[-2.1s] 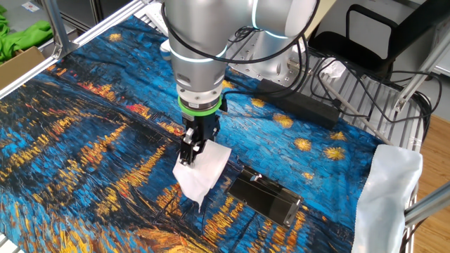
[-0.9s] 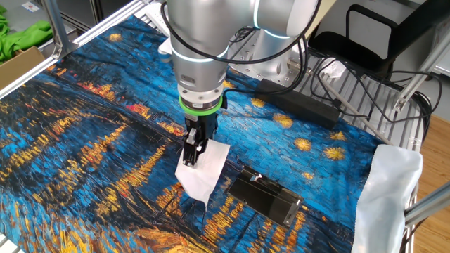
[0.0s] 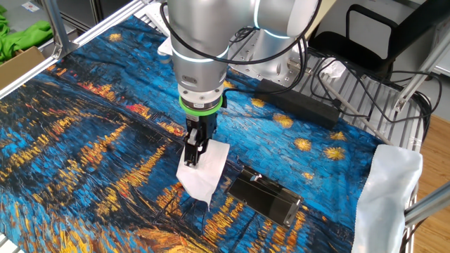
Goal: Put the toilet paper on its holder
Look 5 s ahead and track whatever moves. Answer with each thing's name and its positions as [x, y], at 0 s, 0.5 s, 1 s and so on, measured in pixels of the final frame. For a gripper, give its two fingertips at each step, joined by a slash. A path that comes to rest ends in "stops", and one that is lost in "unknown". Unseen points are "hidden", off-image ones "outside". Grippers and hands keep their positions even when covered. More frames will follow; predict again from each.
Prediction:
white toilet paper roll: [203, 169] [202, 169] [203, 169] [204, 169] [208, 171] [213, 174] [217, 176] [224, 182] [229, 187] [229, 184] [230, 181]
gripper: [195, 166]/[208, 141] [194, 165]/[209, 141] [194, 165]/[209, 142] [195, 165]/[211, 141] [198, 165]/[215, 142] [204, 167]/[221, 143] [210, 174]/[227, 150] [215, 178]/[232, 154] [221, 183]/[238, 159] [224, 182]/[240, 157] [223, 177]/[236, 152]

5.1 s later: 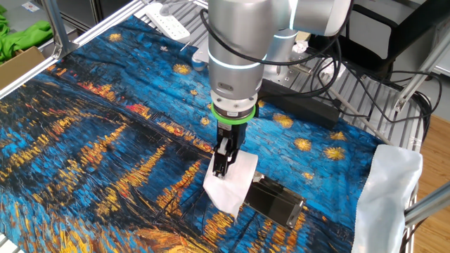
white toilet paper roll: [231, 180] [233, 182] [235, 184] [239, 185] [247, 187] [256, 187] [266, 186] [272, 185] stops
dark metal toilet paper holder: [268, 197] [268, 197] [268, 197] [268, 197] [270, 197] [273, 196] [277, 193] [279, 191] stops
gripper: [223, 176]/[237, 152] [225, 177]/[238, 152] [228, 181]/[242, 157] [233, 181]/[248, 157] [241, 184]/[255, 161] [252, 182]/[266, 159] [262, 181]/[276, 158] [266, 182]/[281, 160] stops

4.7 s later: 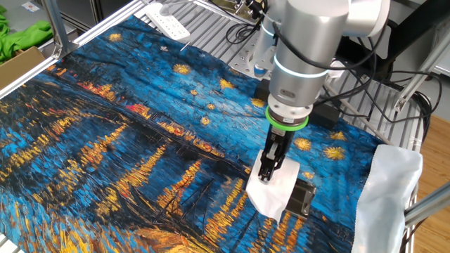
white toilet paper roll: [273, 184] [273, 184] [273, 183] [277, 184] [282, 185] [287, 185] [292, 186] stops
gripper: [268, 181]/[280, 158] [268, 181]/[279, 157] [269, 181]/[278, 157] [272, 181]/[284, 158] [281, 183]/[294, 161] [287, 182]/[301, 160] [288, 183]/[300, 161] [289, 185]/[300, 162] [288, 186]/[300, 162] [289, 186]/[300, 157] [290, 187]/[300, 156]

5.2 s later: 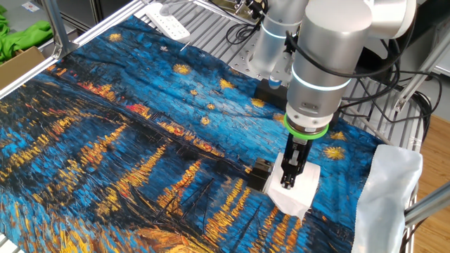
gripper: [290, 185]/[299, 154] [292, 183]/[297, 151] [295, 176]/[289, 142] [291, 166]/[273, 134] [275, 155]/[249, 129] [256, 154]/[227, 132] [241, 152]/[209, 133] [225, 150]/[199, 136] [223, 151]/[190, 133] stops

